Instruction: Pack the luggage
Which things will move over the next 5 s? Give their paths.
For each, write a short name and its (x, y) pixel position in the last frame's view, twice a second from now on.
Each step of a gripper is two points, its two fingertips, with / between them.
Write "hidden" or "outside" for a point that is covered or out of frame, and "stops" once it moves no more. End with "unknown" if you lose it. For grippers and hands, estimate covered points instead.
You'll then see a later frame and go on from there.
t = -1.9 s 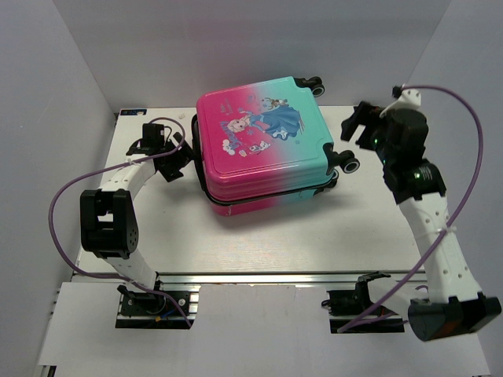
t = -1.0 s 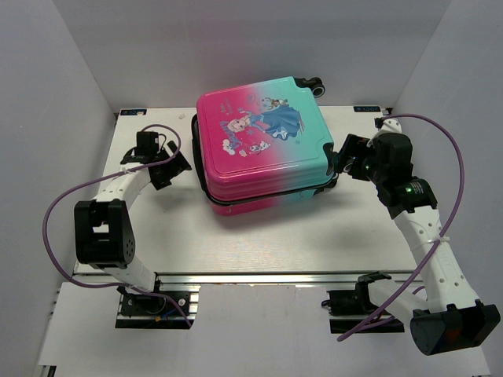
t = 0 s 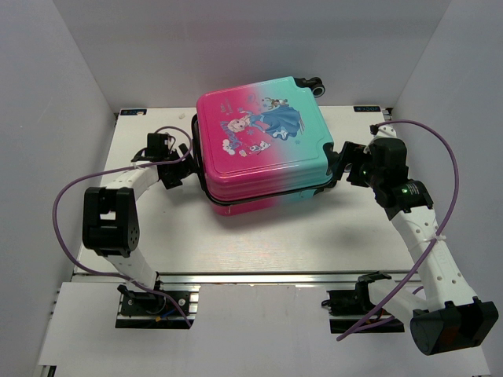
pink and teal suitcase: (266, 146) (267, 145) (267, 145) (267, 144) (264, 142) (262, 140) (259, 138) stops
robot's left gripper: (182, 183)/(200, 172) (202, 173)/(202, 173) (201, 174)/(203, 172) (200, 173)/(202, 172) (201, 171)/(204, 170) (197, 165)/(200, 164) (192, 156)/(194, 155) stops
robot's right gripper: (333, 167)/(359, 172) (310, 207)/(332, 203) (288, 205)/(308, 199) (303, 189)/(303, 189) (325, 182)/(325, 182) (353, 160)/(353, 160) (345, 167)/(358, 171) (311, 212)/(332, 214) (296, 193)/(318, 189) (299, 189)/(307, 187) (312, 186)/(312, 186)

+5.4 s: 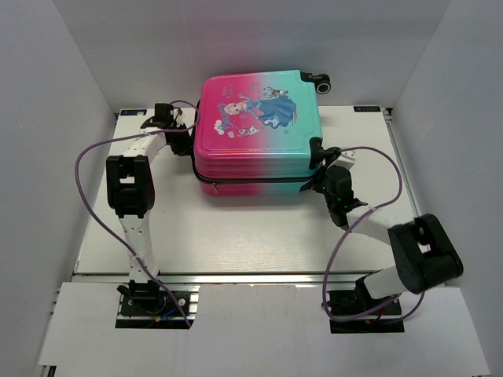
pink and teal suitcase: (259, 134) (253, 129) (250, 128) (246, 128) (242, 128) (239, 129) stops
robot's left gripper: (193, 154)/(195, 153) (190, 145)/(192, 144) (189, 144)/(191, 143) (186, 140)/(188, 139) (184, 137)/(186, 136) stops
robot's right gripper: (320, 174)/(320, 174) (321, 146)/(321, 146) (317, 140)/(317, 140) (309, 171)/(317, 169) (292, 177)/(304, 166) (285, 175)/(291, 166) (286, 171)/(286, 171) (296, 151)/(296, 151) (303, 118)/(303, 118) (302, 102)/(302, 102) (297, 116)/(297, 116)

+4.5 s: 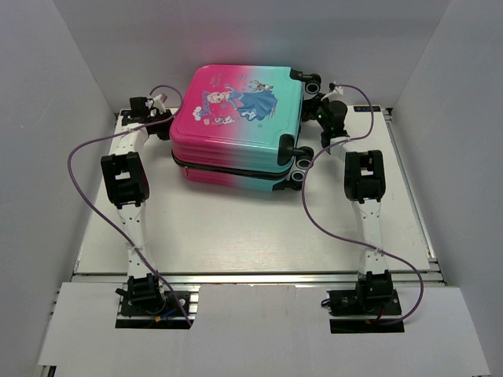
pink and teal suitcase: (239, 128) (237, 130) (232, 142) (227, 156) (222, 167) (222, 168) (225, 163) (234, 148) (239, 139) stops
robot's left gripper: (181, 136)/(184, 135) (181, 135)/(185, 133) (169, 141)/(184, 131) (151, 163)/(168, 149) (140, 119)/(161, 107) (131, 179)/(152, 161) (159, 225)/(174, 205) (160, 175)/(174, 157) (160, 157)/(177, 143) (191, 180)/(210, 169) (217, 204)/(239, 193)
robot's right gripper: (302, 101)/(302, 101) (297, 119)/(297, 119) (296, 148)/(296, 148) (291, 169)/(291, 169) (289, 176)/(289, 176) (288, 176)/(288, 176) (289, 176)/(289, 176) (291, 175)/(291, 175) (290, 170)/(290, 170) stops

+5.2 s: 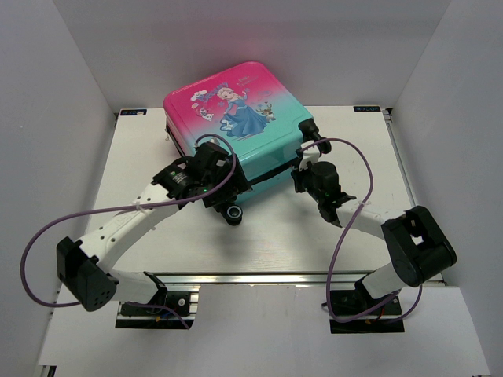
pink and teal suitcase: (239, 137) (239, 137) (239, 137) (237, 136) (234, 134) (231, 133) (230, 134) (228, 132) (226, 129) (219, 129) (210, 130)
robot's left gripper: (225, 198)/(250, 188) (219, 199)/(244, 187) (224, 200)/(241, 192) (221, 201)/(237, 192) (220, 195)/(235, 186) (218, 193)/(233, 185) (212, 193)/(228, 187) (202, 191)/(217, 184) (190, 185)/(204, 178) (162, 176)/(177, 167) (134, 168)/(151, 161)
robot's right gripper: (293, 172)/(293, 172) (294, 172)/(294, 172) (294, 173)/(294, 173) (311, 162)/(311, 162) (307, 152)/(307, 152) (305, 153)/(305, 153) (303, 155)/(303, 155) (307, 150)/(307, 150) (294, 130)/(294, 130) (287, 123)/(287, 123) (292, 135)/(292, 135)

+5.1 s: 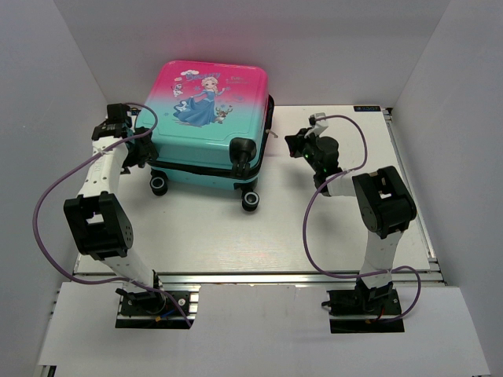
pink and teal suitcase: (207, 130) (206, 132) (206, 132) (207, 133) (218, 137) (244, 145) (237, 154) (229, 158) stops
robot's left gripper: (128, 171)/(151, 160) (112, 155)/(134, 136) (106, 140)/(122, 120) (119, 128)/(136, 111) (160, 101)/(180, 92) (199, 97)/(221, 96) (221, 107)/(245, 107) (167, 200)/(189, 181) (184, 230)/(204, 210) (173, 243)/(191, 221) (188, 230)/(204, 219)
robot's right gripper: (287, 136)/(287, 136) (277, 103)/(285, 104) (273, 106)/(285, 107) (270, 109)/(284, 109) (277, 130)/(294, 127) (293, 164)/(311, 158) (265, 197)/(280, 185) (264, 195)/(285, 181) (278, 210)/(300, 200) (280, 212)/(302, 201) (269, 216)/(288, 202)

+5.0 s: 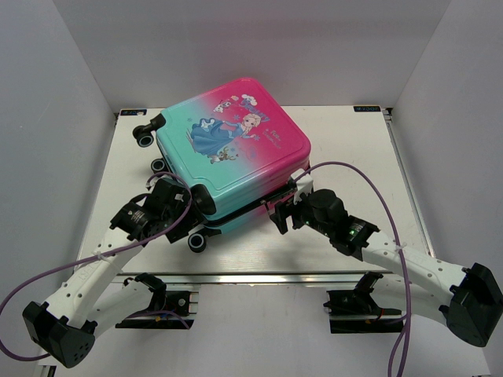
pink and teal suitcase: (229, 158) (228, 157) (228, 156) (227, 154) (232, 149) (236, 145) (237, 144) (237, 144) (239, 138) (237, 132) (238, 132)
robot's left gripper: (187, 231)/(204, 219) (194, 220)/(194, 220) (194, 219)/(194, 219) (191, 216)/(191, 216) (181, 213)/(181, 213) (184, 199)/(184, 199) (168, 188)/(185, 170) (145, 158)/(149, 152) (148, 140)/(152, 134) (150, 124)/(154, 119) (154, 125)/(157, 120)
robot's right gripper: (270, 216)/(290, 202) (260, 213)/(277, 200) (255, 209)/(265, 203) (261, 201)/(262, 200) (298, 180)/(299, 180) (310, 163)/(311, 163) (307, 160)/(308, 160) (309, 160)/(310, 160) (311, 157)/(312, 157) (310, 154)/(311, 153) (316, 152)/(317, 151)

